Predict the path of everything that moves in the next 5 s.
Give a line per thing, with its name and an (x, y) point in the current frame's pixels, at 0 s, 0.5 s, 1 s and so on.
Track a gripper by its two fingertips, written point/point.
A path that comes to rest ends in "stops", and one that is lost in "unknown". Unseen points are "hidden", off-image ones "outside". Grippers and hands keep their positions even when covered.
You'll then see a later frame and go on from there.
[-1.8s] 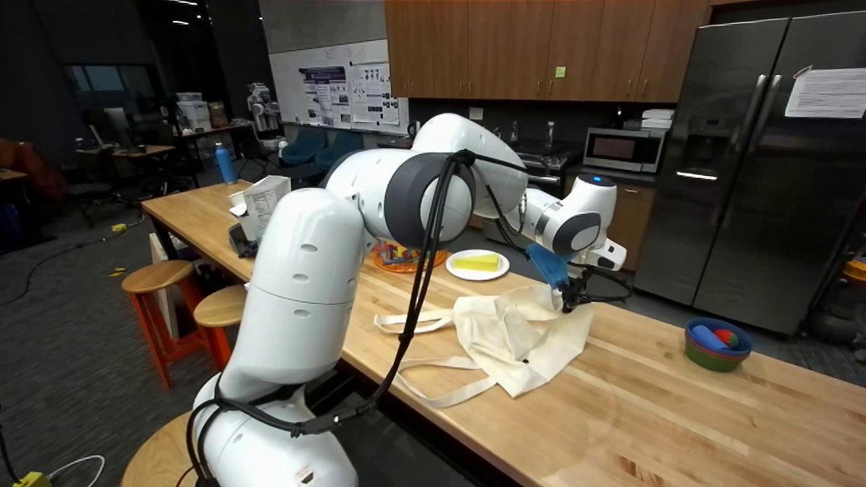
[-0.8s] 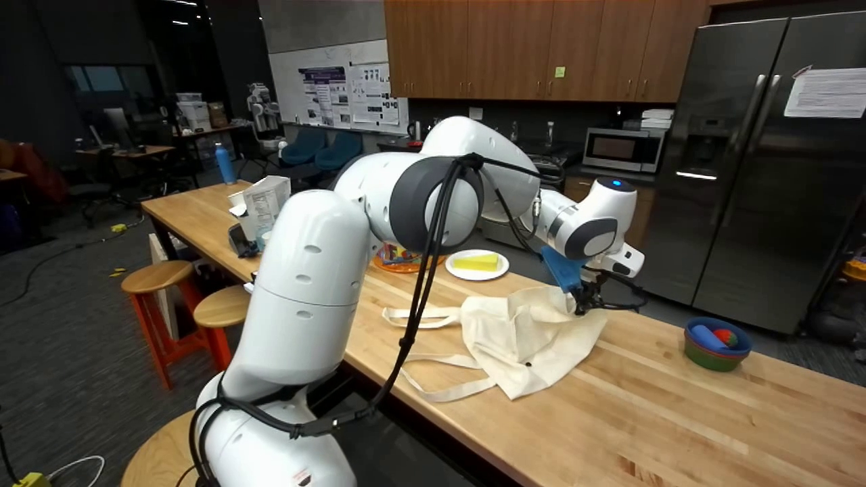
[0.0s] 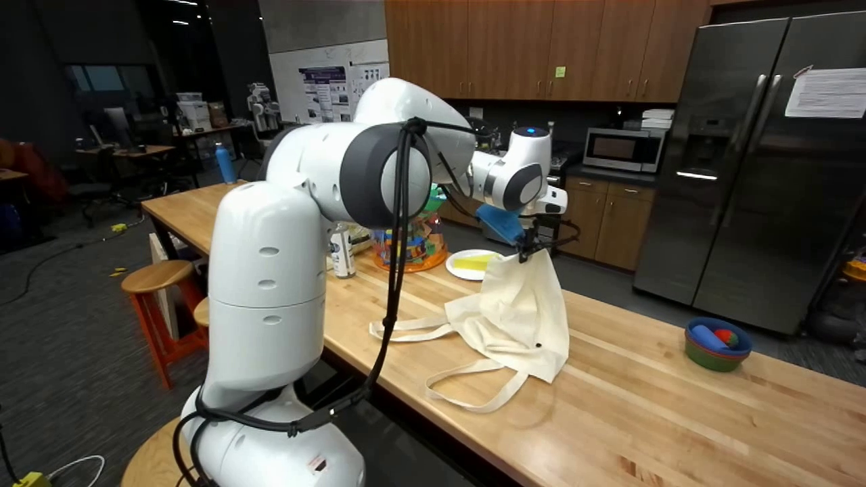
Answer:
cream canvas tote bag: (506, 325) (478, 314) (453, 309) (431, 315) (424, 321) (425, 327) (447, 335) (469, 344) (488, 353) (508, 361) (514, 364)
gripper: (521, 261)/(520, 261) (475, 257)/(474, 257) (439, 259)/(438, 259) (403, 269)/(402, 269) (381, 286)/(380, 286) (397, 297)/(396, 297) (431, 301)/(430, 301) (460, 307)/(460, 307) (488, 315)/(487, 314) (517, 324)/(516, 324) (531, 329)/(531, 328)

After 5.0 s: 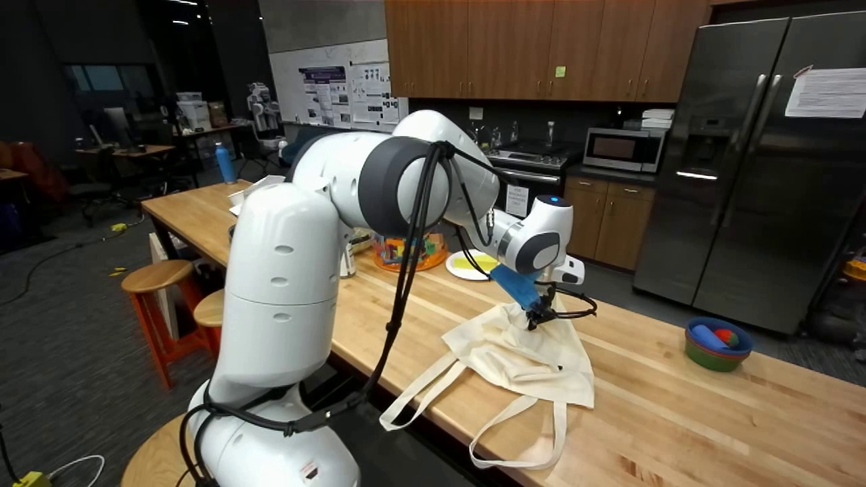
cream canvas tote bag: (514, 364) (519, 366) (521, 367) (521, 367) (523, 365) (541, 374) (564, 388) (567, 390) (558, 382) (539, 372) (526, 367)
gripper: (531, 329)/(531, 328) (540, 334)/(540, 334) (543, 337)/(537, 331) (543, 337)/(536, 330) (547, 329)/(540, 322) (578, 334)/(578, 334) (604, 359)/(604, 358) (608, 367)/(608, 366) (591, 345)/(590, 345) (561, 334)/(560, 334) (545, 330)/(545, 330)

